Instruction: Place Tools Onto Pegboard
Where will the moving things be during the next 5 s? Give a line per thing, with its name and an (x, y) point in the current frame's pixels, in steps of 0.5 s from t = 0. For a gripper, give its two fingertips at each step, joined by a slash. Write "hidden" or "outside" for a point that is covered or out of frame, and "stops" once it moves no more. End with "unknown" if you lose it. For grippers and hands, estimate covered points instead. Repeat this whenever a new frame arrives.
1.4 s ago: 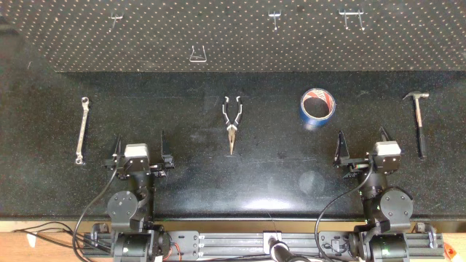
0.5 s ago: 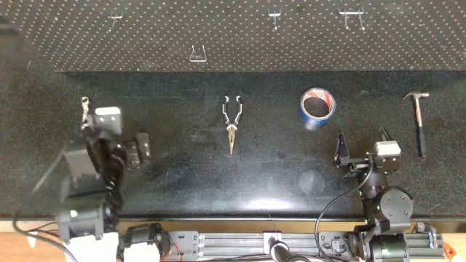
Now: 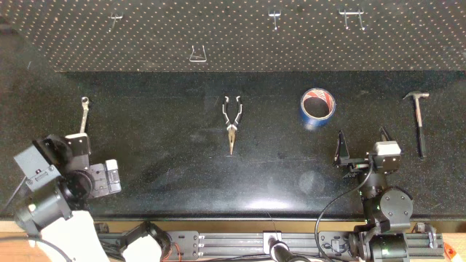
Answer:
silver wrench: (82, 131) (82, 131) (82, 131) (81, 131) (79, 132) (86, 110) (96, 84) (105, 63) (109, 63) (114, 64) (119, 55)
robot's left gripper: (69, 182)/(112, 173) (43, 180)/(82, 172) (46, 158)/(81, 153) (61, 145)/(94, 144) (70, 147)/(91, 144) (81, 146)/(82, 146) (59, 107)/(61, 107) (118, 90)/(119, 90) (111, 95)/(113, 95) (119, 87)/(120, 87) (120, 84)/(122, 84)

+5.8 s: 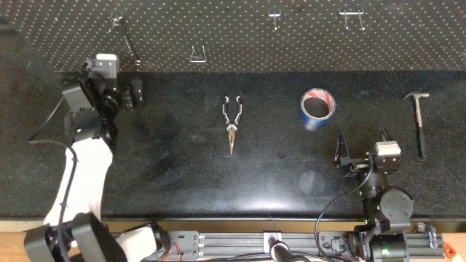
black and white pliers: (232, 123) (232, 123) (232, 123) (232, 123) (232, 123) (232, 123) (232, 123) (227, 123) (209, 114) (186, 98) hidden
robot's left gripper: (103, 79)/(140, 79) (99, 117)/(141, 118) (128, 114)/(168, 112) (209, 105)/(246, 104) (212, 120)/(246, 119) (215, 115)/(247, 113) (223, 114)/(240, 114) (223, 114)/(240, 114) (196, 109)/(217, 108) (170, 26)/(193, 22) (174, 21)/(195, 18)

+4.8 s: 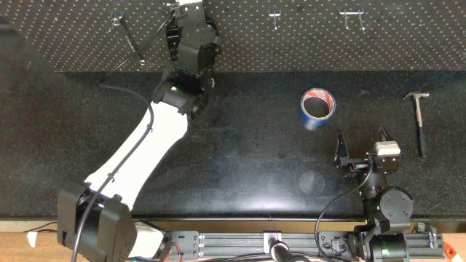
blue tape roll: (317, 108) (317, 108) (317, 108) (317, 108) (317, 108) (317, 108) (317, 108) (317, 108) (317, 108) (314, 96) (291, 42)
robot's left gripper: (180, 18)/(202, 15) (178, 19)/(199, 16) (179, 33)/(217, 32) (118, 122)/(156, 118) (127, 135)/(165, 132) (132, 134)/(170, 133) stops
robot's right gripper: (340, 128)/(377, 126) (340, 128)/(377, 126) (340, 128)/(377, 126) (340, 128)/(378, 126) (340, 128)/(378, 126) (340, 128)/(378, 126) (348, 109)/(388, 107) (289, 84)/(323, 80) (288, 111)/(319, 111) (302, 100)/(303, 100) (277, 39)/(278, 39)

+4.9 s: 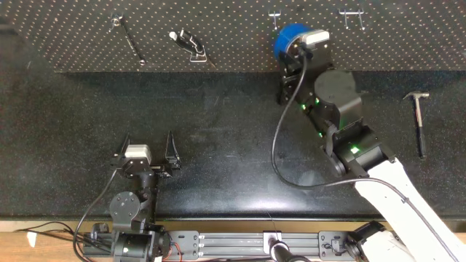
blue tape roll: (295, 44) (273, 33) (275, 29) stops
black-handled hammer: (419, 122) (419, 122) (419, 122) hidden (419, 122) (419, 122) (414, 122) (422, 101) (387, 68) (359, 40) (356, 38)
robot's right gripper: (279, 46)/(281, 46) (255, 35)/(256, 35) (246, 50)/(283, 41) (386, 123)/(426, 130) (406, 142)/(443, 147) (402, 142)/(432, 144) (413, 143)/(417, 143) (420, 123)/(421, 123) (373, 76)/(374, 76) (357, 72)/(358, 72) (336, 74)/(371, 66)

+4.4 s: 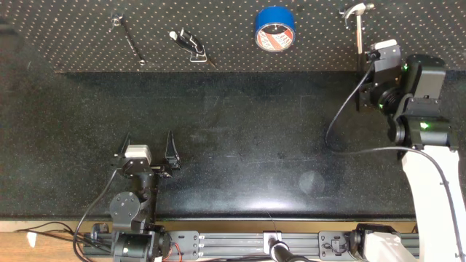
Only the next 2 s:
black-handled hammer: (360, 41) (356, 39) (353, 37) stops
robot's right gripper: (359, 71)/(360, 71) (337, 75)/(367, 69) (339, 116)/(376, 113) (346, 126)/(381, 128) (340, 129)/(379, 125)

